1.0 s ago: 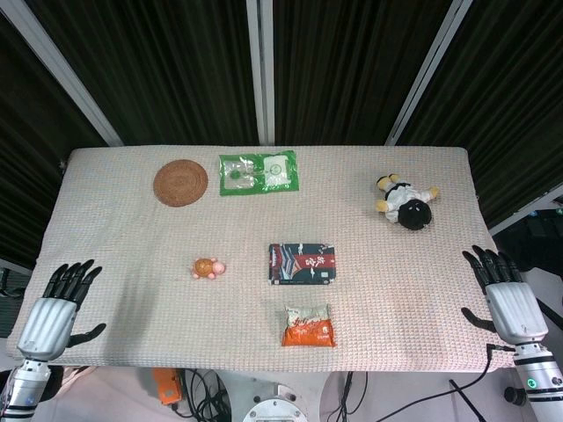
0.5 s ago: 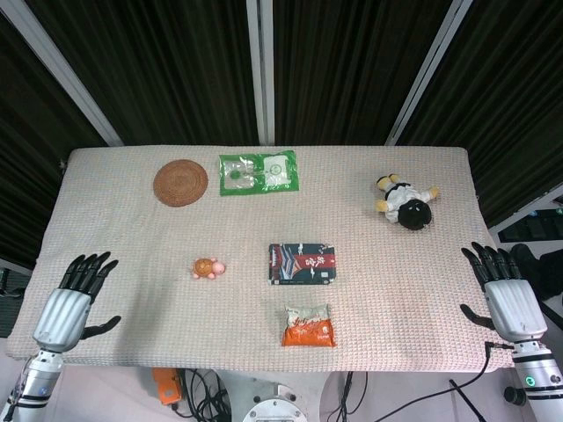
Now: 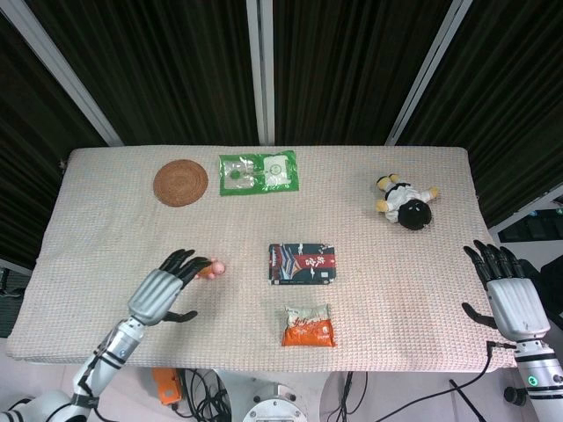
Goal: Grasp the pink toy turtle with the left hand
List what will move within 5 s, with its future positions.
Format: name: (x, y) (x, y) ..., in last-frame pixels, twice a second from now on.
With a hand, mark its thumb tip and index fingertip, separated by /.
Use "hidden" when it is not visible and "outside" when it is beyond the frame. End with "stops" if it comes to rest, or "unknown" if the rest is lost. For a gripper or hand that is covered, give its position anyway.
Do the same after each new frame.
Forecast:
left hand: (196, 313)/(211, 262) (218, 293)/(233, 255) (210, 279)/(218, 252) (209, 278)/(214, 256) (209, 279)/(217, 251) (207, 276)/(210, 254) (204, 273)/(202, 259) (205, 278)/(207, 259) (204, 281)/(204, 263) (201, 284)/(202, 260) (191, 286)/(201, 236)

